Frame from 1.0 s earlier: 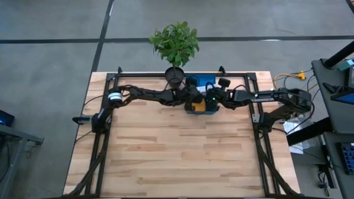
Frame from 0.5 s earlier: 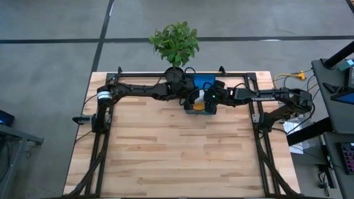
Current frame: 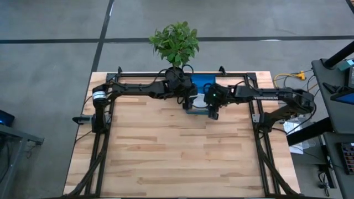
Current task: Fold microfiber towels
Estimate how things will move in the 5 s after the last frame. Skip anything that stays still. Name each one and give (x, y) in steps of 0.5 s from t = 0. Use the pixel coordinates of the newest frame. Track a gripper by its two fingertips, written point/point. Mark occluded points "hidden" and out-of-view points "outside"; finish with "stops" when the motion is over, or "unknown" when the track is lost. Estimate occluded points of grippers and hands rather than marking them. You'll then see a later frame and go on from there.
robot's left gripper: (195, 86)/(196, 96) (193, 97)/(193, 103) (190, 102)/(190, 103) (180, 99)/(180, 100) (155, 70)/(154, 72) (102, 59)/(102, 61) (111, 81)/(111, 82) (126, 91)/(126, 92) (132, 98)/(132, 99) (137, 103)/(136, 104) (142, 119)/(142, 120)
robot's right gripper: (206, 108)/(207, 104) (209, 101)/(211, 98) (209, 97)/(210, 96) (210, 95)/(210, 95) (238, 68)/(236, 65) (313, 54)/(312, 50) (297, 72)/(296, 69) (271, 82)/(269, 80) (266, 87)/(264, 85) (263, 90)/(261, 88) (237, 105)/(236, 103)

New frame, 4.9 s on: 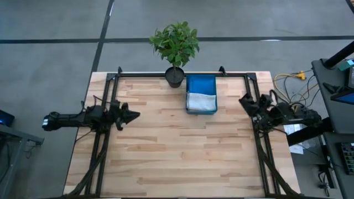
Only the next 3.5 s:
robot's left gripper: (142, 115)/(142, 116) (143, 124)/(142, 125) stops
robot's right gripper: (240, 101)/(239, 99) (228, 112)/(228, 110) (225, 115)/(225, 113) stops

